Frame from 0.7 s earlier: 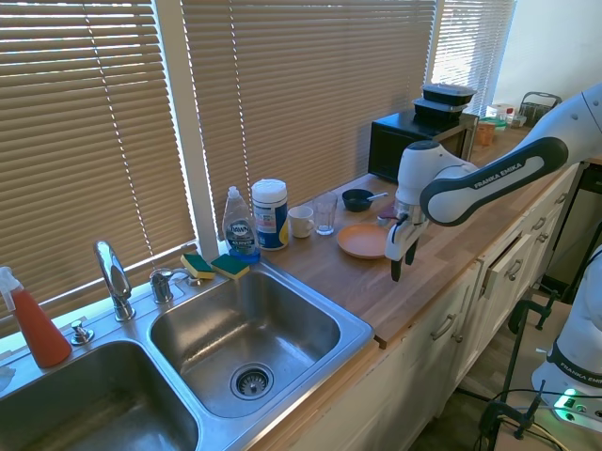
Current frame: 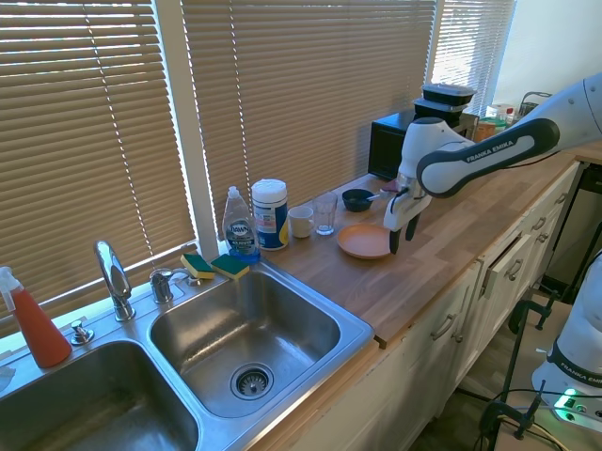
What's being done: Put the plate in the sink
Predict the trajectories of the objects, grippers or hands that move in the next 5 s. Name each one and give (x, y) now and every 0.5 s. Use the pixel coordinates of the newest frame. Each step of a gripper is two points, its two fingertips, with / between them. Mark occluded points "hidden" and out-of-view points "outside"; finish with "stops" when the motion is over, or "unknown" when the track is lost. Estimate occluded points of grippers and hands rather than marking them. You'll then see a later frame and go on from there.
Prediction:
orange plate: (367, 241) (367, 241) (367, 241) (367, 241) (367, 241) (367, 241) (366, 242) (366, 242) (358, 235) (334, 240) (296, 280)
gripper: (407, 241)/(393, 253) (404, 222)/(389, 228) (393, 223)/(377, 229) (385, 233)/(370, 237) (384, 237)/(370, 239) (384, 237)/(374, 239) (382, 238)/(378, 239) (380, 238)/(379, 238) (375, 229)/(375, 229) (347, 226)/(347, 226) (312, 259)/(312, 259)

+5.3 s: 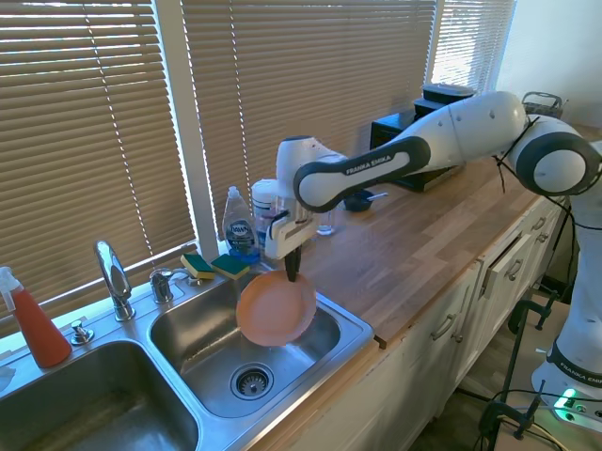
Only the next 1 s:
orange plate: (276, 308) (261, 339) (246, 371)
gripper: (294, 280)/(294, 280) (265, 324)/(265, 324) (259, 346)/(259, 346)

